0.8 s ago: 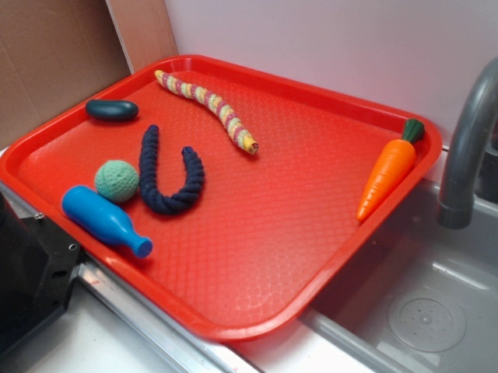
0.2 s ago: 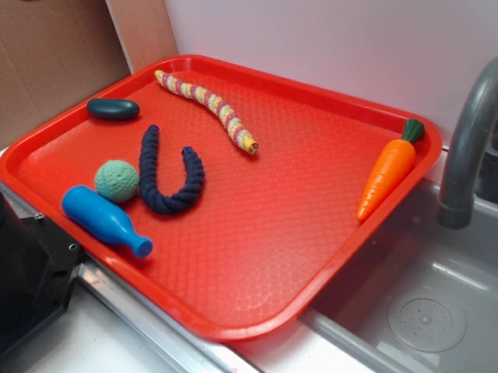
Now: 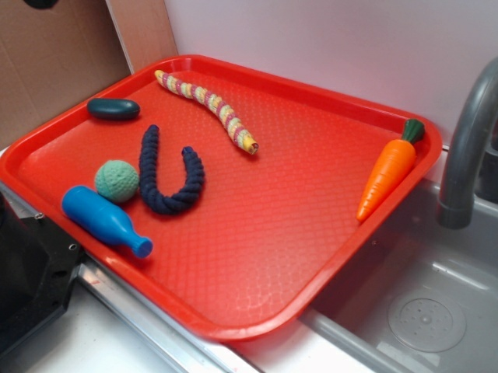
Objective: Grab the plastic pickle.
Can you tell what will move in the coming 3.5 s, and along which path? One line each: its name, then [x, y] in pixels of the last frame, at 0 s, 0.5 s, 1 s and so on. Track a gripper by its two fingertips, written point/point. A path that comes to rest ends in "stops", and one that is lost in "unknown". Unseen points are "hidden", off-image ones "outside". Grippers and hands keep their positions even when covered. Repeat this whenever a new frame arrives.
robot's right gripper: outside/[63, 6] [105, 30]/[100, 52] [114, 40]/[115, 70] [136, 73]/[131, 100] [126, 92]/[118, 121] [130, 108]/[122, 134] [125, 113]/[121, 131] [136, 103]/[137, 123]

